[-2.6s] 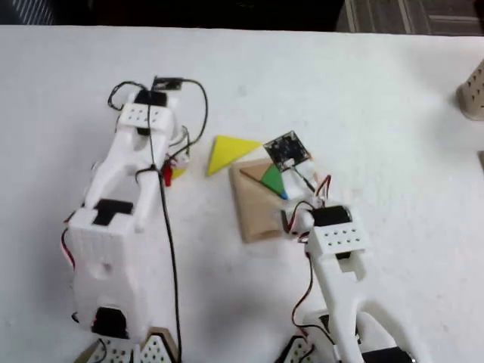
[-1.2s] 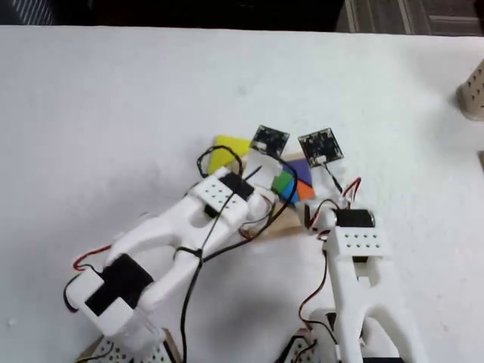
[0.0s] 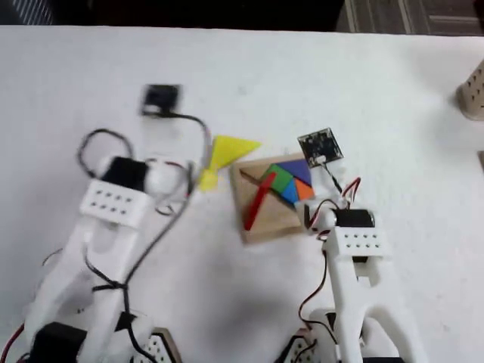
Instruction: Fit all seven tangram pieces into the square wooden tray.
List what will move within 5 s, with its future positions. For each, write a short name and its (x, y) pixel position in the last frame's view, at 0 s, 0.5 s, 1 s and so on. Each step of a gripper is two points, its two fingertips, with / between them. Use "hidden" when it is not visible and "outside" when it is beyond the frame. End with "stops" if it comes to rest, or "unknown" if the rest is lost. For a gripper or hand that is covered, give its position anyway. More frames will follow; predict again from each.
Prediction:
red triangle: (260, 201) (261, 203) (261, 205) (267, 213) (273, 218) (270, 211) (262, 204) (257, 200) stops
left gripper: (209, 184)/(157, 178) (172, 174)/(139, 171) (134, 164)/(122, 165) (127, 162)/(118, 163) stops
right gripper: (327, 214)/(336, 212) (293, 207)/(302, 203) (260, 200)/(268, 195) (272, 198)/(281, 194) (291, 198)/(300, 195) (293, 196)/(302, 193) (283, 195)/(292, 192) (279, 192)/(288, 189) (285, 196)/(294, 193) (291, 206)/(300, 203) (297, 216)/(306, 213)

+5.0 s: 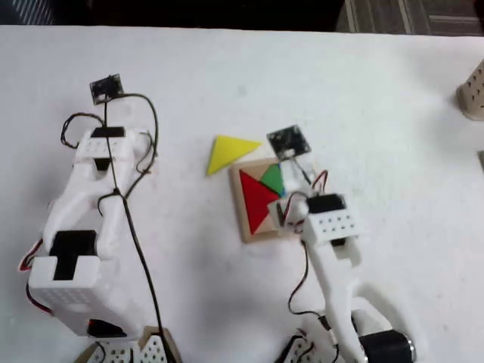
red triangle: (256, 200) (256, 200) (254, 195) (254, 195) (254, 195) (280, 185) (291, 186) (289, 188) (286, 192) stops
square wooden tray: (277, 197) (277, 197) (275, 196) (275, 196) (275, 196) (301, 194) (310, 197) (308, 201) (296, 213) (293, 216) (293, 216)
green square: (277, 178) hidden (275, 177) (275, 177) hidden hidden (320, 180) (319, 185) (313, 204) (312, 209) hidden
small blue triangle: (290, 193) hidden hidden hidden hidden hidden (320, 203) (317, 207) (302, 222) (298, 225) (298, 225)
orange parallelogram: hidden hidden hidden hidden (306, 200) (322, 212) (331, 214) (327, 220) (302, 238) (296, 242) (296, 242)
purple triangle: hidden (298, 169) hidden hidden (298, 169) (332, 178) (343, 185) (341, 193) (330, 223) (327, 230) hidden
right gripper: (297, 216)/(306, 213) (273, 220)/(282, 217) (290, 212)/(299, 209) (289, 192)/(298, 189) (239, 197)/(247, 193) (268, 178)/(276, 175) (344, 154)/(353, 154) (349, 172)/(358, 173) (346, 204)/(355, 205) (328, 230)/(337, 229) (301, 226)/(310, 224)

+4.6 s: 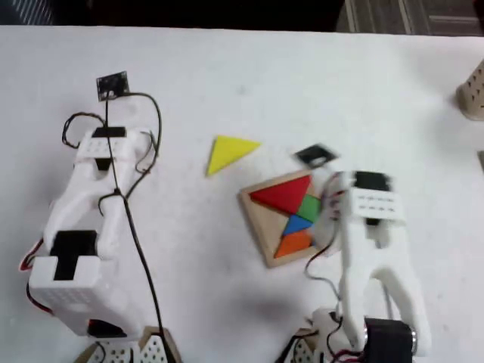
yellow triangle: (228, 152) (228, 152) (228, 152) (228, 152) (228, 152) (228, 152) (228, 152) (228, 152) (229, 152) (233, 153) (239, 157)
left gripper: (129, 162)/(119, 163) (129, 162)/(119, 163) (129, 162)/(119, 163) (143, 160)/(129, 160) (180, 155)/(152, 153) (215, 155)/(177, 146) (237, 168)/(204, 141) (240, 159)/(211, 136) (247, 146)/(217, 137) (239, 151)/(224, 146) (256, 159)/(238, 155)
right gripper: (324, 234)/(333, 233) (295, 225)/(304, 222) (281, 219)/(290, 216) (294, 220)/(303, 217) (315, 221)/(324, 219) (334, 224)/(343, 223) (344, 233)/(353, 231) (345, 233)/(354, 231) (344, 233)/(353, 231) (344, 235)/(353, 232) (342, 244)/(351, 240)

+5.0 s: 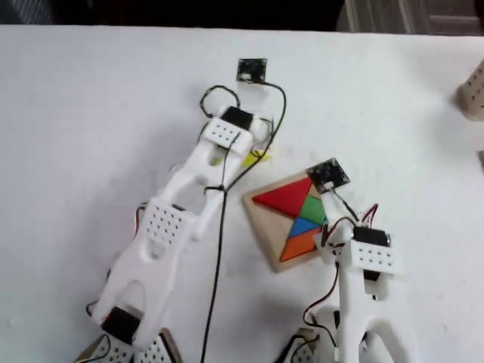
yellow triangle: (239, 157) (223, 178) (219, 192) (219, 192) (219, 192) (219, 192) (219, 192) (219, 193) (216, 191) (216, 190) (229, 199)
left gripper: (256, 159)/(238, 155) (231, 164)/(217, 160) (216, 171)/(204, 166) (209, 173)/(197, 168) (220, 191)/(194, 174) (236, 194)/(194, 175) (233, 199)/(195, 180) (234, 200)/(197, 182) (229, 197)/(197, 180) (228, 195)/(198, 180) (238, 203)/(212, 187)

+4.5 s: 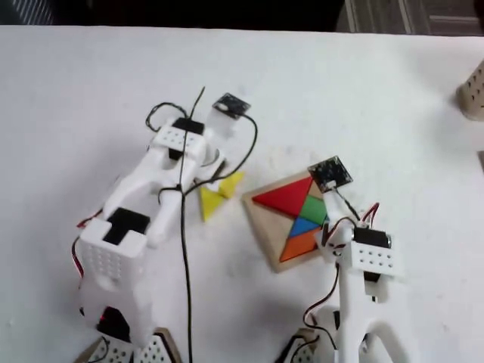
yellow triangle: (216, 190) (229, 199) (240, 206) (239, 206) (237, 206) (236, 205) (226, 201) (195, 191) (162, 189) (161, 189) (158, 189)
left gripper: (228, 195)/(198, 180) (238, 203)/(212, 187) (247, 208)/(222, 192) (251, 204)/(217, 192) (256, 200)/(213, 191) (249, 200)/(208, 192) (236, 196)/(196, 189) (204, 187)/(164, 185) (171, 183)/(132, 186) (172, 181)/(132, 185) (168, 181)/(131, 182)

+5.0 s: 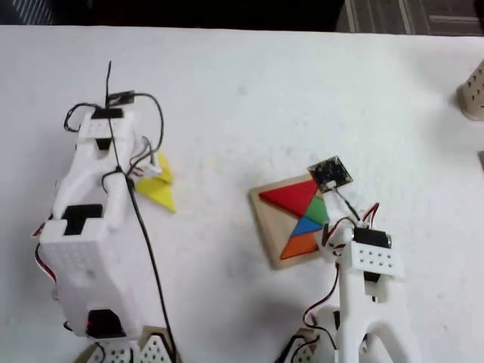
yellow triangle: (157, 189) (163, 195) (166, 199) (166, 199) (168, 200) (172, 200) (172, 200) (172, 197) (180, 195) (195, 194) (211, 194)
left gripper: (169, 181)/(130, 182) (164, 183)/(139, 182) (161, 187)/(146, 183) (167, 193)/(145, 187) (179, 196)/(139, 194) (191, 203)/(146, 201) (186, 196)/(147, 198) (175, 193)/(147, 194) (182, 191)/(156, 189) (200, 186)/(177, 183) (218, 187)/(197, 185)

